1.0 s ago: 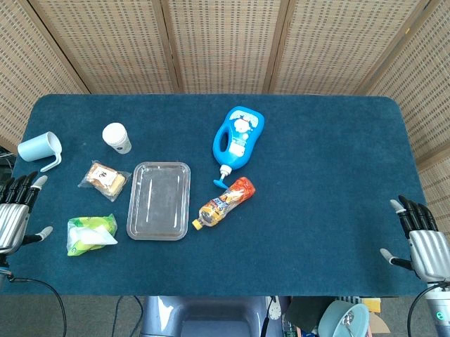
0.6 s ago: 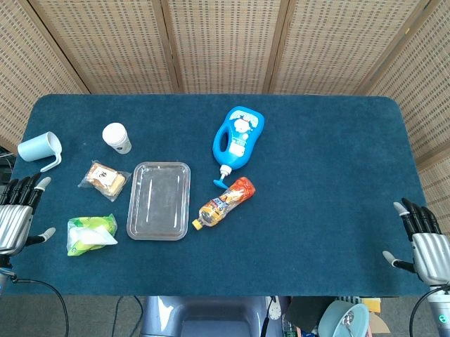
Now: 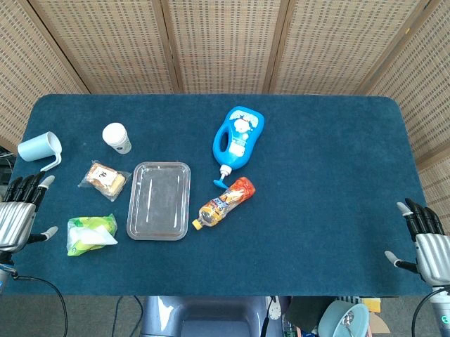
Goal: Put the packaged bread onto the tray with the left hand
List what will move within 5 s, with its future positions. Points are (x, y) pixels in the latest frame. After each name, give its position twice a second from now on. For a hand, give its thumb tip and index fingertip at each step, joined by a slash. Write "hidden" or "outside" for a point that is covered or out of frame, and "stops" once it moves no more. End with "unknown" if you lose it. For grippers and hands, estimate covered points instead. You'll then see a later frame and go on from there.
packaged bread: (105, 180) (105, 180) (105, 180) (105, 180) (105, 180) (105, 180) (105, 180) (105, 180) (108, 181) (112, 180) (128, 177)
left robot hand: (56, 229)/(53, 178) (67, 218)/(67, 169) (78, 207)/(82, 161) (91, 207)/(103, 165) (90, 207)/(103, 166) (85, 203)/(96, 163) (88, 199)/(98, 160) (96, 194)/(105, 161) (98, 191)/(107, 166) (102, 188)/(110, 164) (118, 186)/(128, 160)
right robot hand: (387, 253)/(399, 204) (391, 248)/(405, 200) (393, 246)/(407, 198) (396, 245)/(413, 198) (398, 246)/(415, 198) (396, 246)/(414, 199) (390, 247)/(406, 200) (385, 249)/(397, 202) (385, 252)/(398, 204) (387, 253)/(399, 205) (391, 256)/(404, 209)

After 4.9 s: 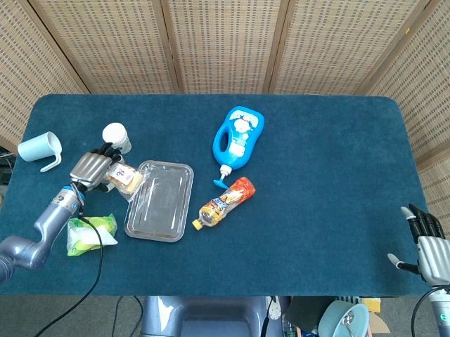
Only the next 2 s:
packaged bread: (122, 177) (152, 179) (165, 187) stops
left robot hand: (112, 185)/(122, 160) (139, 187)/(150, 159) (152, 194)/(165, 164) (138, 198)/(157, 155) (82, 199)/(91, 148)
right robot hand: (390, 256)/(402, 208) (396, 258)/(411, 211) (401, 261)/(418, 214) (399, 258)/(417, 211) (404, 255)/(426, 209)

